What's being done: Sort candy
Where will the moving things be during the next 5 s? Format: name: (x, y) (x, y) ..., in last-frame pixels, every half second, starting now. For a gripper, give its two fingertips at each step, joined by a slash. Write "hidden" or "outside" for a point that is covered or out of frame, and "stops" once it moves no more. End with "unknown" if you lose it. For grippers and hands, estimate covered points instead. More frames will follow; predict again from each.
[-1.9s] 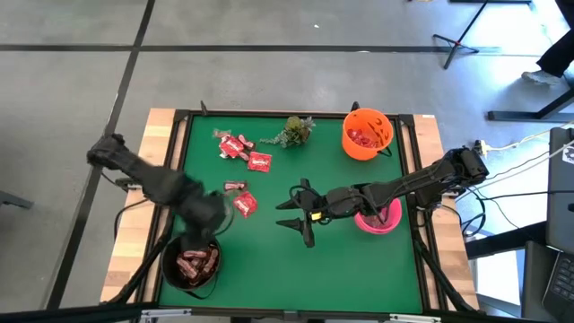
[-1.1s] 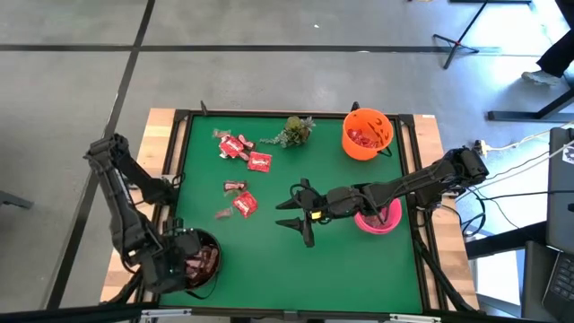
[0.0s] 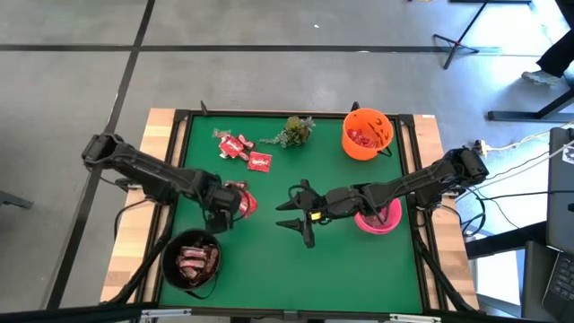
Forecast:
pink candy in clear wrapper: hidden hidden hidden hidden (252, 204) (259, 202) (271, 199) (280, 201) (284, 212) (330, 207) (365, 209)
robot's left gripper: (221, 203)/(222, 216) (226, 203)/(228, 214) (223, 203)/(224, 214) (234, 205)/(234, 206) (247, 201)/(247, 202) (264, 201)/(264, 201) (272, 197)/(272, 197) (280, 201)/(280, 201) (274, 196)/(274, 203) (244, 188)/(244, 199) (248, 195)/(249, 206)
robot's right gripper: (276, 223)/(276, 209) (276, 223)/(277, 209) (277, 223)/(277, 209) (277, 222)/(277, 209) (277, 223)/(277, 209) (270, 215)/(271, 201) (266, 209)/(267, 195) (267, 202)/(267, 199) (273, 210)/(273, 210) (323, 211)/(323, 211) (385, 207)/(385, 207)

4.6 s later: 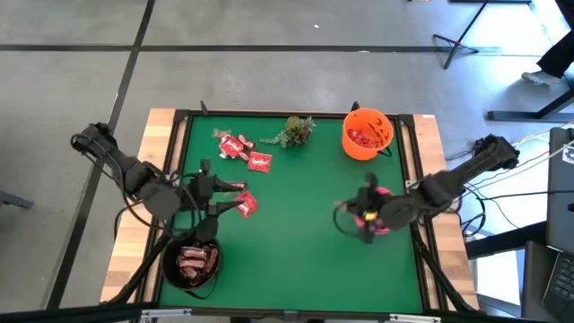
pink candy in clear wrapper: (341, 205) (371, 210) (370, 213) hidden (371, 214) (371, 214) (371, 214) hidden hidden hidden hidden
red Skittles packet: (245, 204) (245, 204) (245, 204) (245, 204) (245, 204) (245, 204) (246, 204) (251, 209) (253, 216) (251, 218) hidden
robot's left gripper: (243, 190)/(244, 201) (248, 196)/(249, 206) (247, 191)/(249, 201) (236, 185)/(238, 195) (229, 194)/(232, 202) (235, 195)/(238, 202) (242, 203)/(245, 209) (245, 210)/(246, 213) (249, 214)/(249, 214) (250, 215)/(250, 218) (251, 213)/(252, 226)
robot's right gripper: (337, 208)/(337, 208) (387, 207)/(388, 206) (364, 212)/(370, 201) (300, 197)/(305, 184) (267, 191)/(271, 181) (273, 181)/(277, 169) (302, 202)/(306, 187) (306, 203)/(310, 188) (306, 203)/(311, 188) (305, 204)/(310, 189) (299, 212)/(303, 198)

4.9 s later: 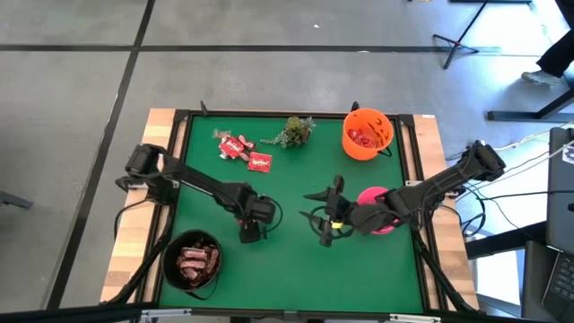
red Skittles packet: hidden hidden (264, 215) (275, 214) (281, 206) (307, 178) (333, 149) (353, 127) hidden hidden hidden
robot's left gripper: (251, 212)/(253, 225) (252, 215)/(253, 220) (266, 212)/(266, 213) (275, 215)/(275, 215) (275, 215)/(275, 215) (272, 213)/(273, 219) (255, 207)/(256, 220) (252, 211)/(253, 223) (252, 209)/(254, 220) (235, 175)/(239, 183) (238, 181)/(241, 189)
robot's right gripper: (300, 212)/(304, 197) (299, 212)/(303, 198) (295, 214)/(299, 200) (274, 220)/(277, 206) (271, 217)/(271, 214) (273, 212)/(273, 212) (303, 175)/(303, 175) (357, 123)/(358, 122) (349, 124)/(359, 119) (314, 154)/(320, 144) (320, 186)/(325, 174)

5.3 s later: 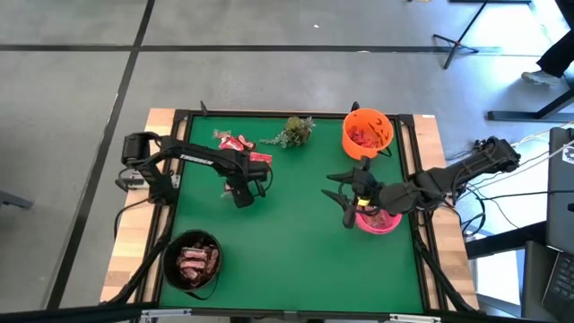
brown mini candy bar: (235, 186) (239, 188) (229, 216) (212, 239) (200, 256) (205, 252) stops
robot's left gripper: (237, 182)/(240, 190) (244, 190)/(244, 190) (225, 219)/(225, 219) (192, 261)/(191, 263) (193, 241)/(193, 252) (225, 201)/(226, 211) (229, 197)/(230, 205) (229, 194)/(231, 202) (229, 196)/(231, 202) (233, 199)/(233, 199) (261, 200)/(261, 200)
robot's right gripper: (322, 190)/(326, 177) (317, 195)/(321, 182) (317, 195)/(321, 182) (317, 196)/(321, 183) (317, 199)/(320, 186) (316, 199)/(320, 186) (312, 205)/(316, 192) (309, 207)/(313, 194) (309, 207)/(312, 194) (309, 207)/(312, 194) (303, 206)/(307, 193)

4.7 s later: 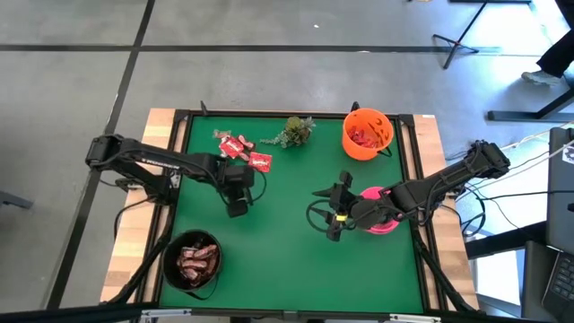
green candy in clear wrapper: hidden hidden hidden (279, 219) (294, 214) (337, 210) (366, 210) (373, 214) hidden hidden hidden
robot's left gripper: (243, 197)/(243, 197) (269, 206)/(269, 206) (275, 215)/(275, 215) (275, 219)/(275, 219) (274, 212)/(272, 221) (239, 199)/(238, 210) (228, 191)/(229, 200) (231, 174)/(234, 181) (239, 165)/(243, 172) (237, 153)/(244, 163) (230, 150)/(235, 160)
robot's right gripper: (309, 207)/(312, 194) (293, 212)/(296, 199) (282, 216)/(284, 203) (281, 218)/(281, 216) (287, 214)/(287, 213) (343, 204)/(342, 203) (389, 203)/(389, 203) (382, 214)/(387, 205) (355, 201)/(359, 192) (340, 197)/(342, 185) (340, 191)/(342, 179)

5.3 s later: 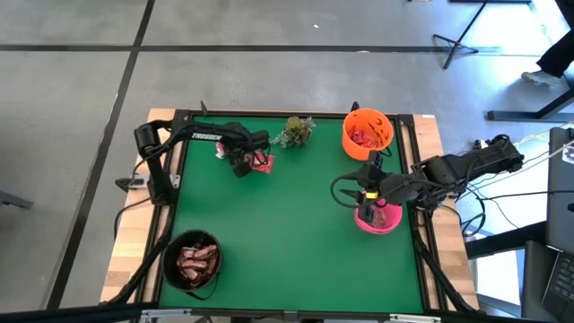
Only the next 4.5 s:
red Skittles packet: (229, 147) hidden (261, 190) (255, 209) (248, 227) (248, 227) (248, 227) hidden hidden (284, 196)
robot's left gripper: (231, 152)/(233, 157) (237, 157)/(237, 157) (259, 184)/(259, 184) (264, 188)/(264, 188) (261, 185)/(261, 185) (253, 211)/(252, 214) (249, 221)/(248, 234) (251, 217)/(250, 228) (263, 209)/(263, 209) (282, 198)/(282, 198)
robot's right gripper: (339, 190)/(342, 179) (337, 190)/(340, 179) (300, 206)/(301, 194) (273, 206)/(272, 193) (272, 199)/(273, 184) (286, 186)/(287, 170) (294, 171)/(295, 156) (304, 174)/(305, 159) (316, 185)/(315, 168) (303, 199)/(301, 183)

